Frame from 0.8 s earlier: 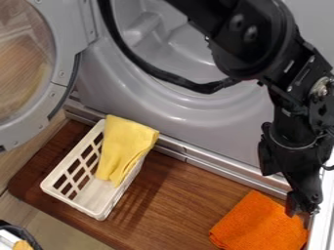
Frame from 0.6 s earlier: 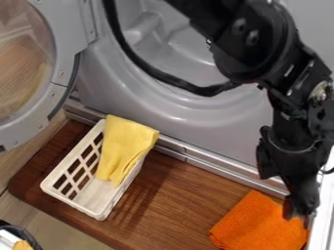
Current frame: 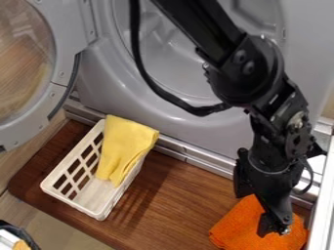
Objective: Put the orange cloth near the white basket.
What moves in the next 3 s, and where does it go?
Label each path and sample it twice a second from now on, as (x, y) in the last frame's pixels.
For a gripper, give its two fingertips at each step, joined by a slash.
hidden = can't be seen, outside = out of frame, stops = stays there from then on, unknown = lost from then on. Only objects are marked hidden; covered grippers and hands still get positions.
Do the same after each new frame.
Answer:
orange cloth: (260, 229) (260, 229) (260, 229) (254, 232) (226, 228) (192, 216) (172, 209)
black robot gripper: (239, 196)/(262, 235) (237, 212)/(259, 248) (239, 225)/(261, 248) (228, 229)/(250, 248) (201, 225)/(222, 248) (168, 212)/(189, 238) (148, 205)/(169, 231)

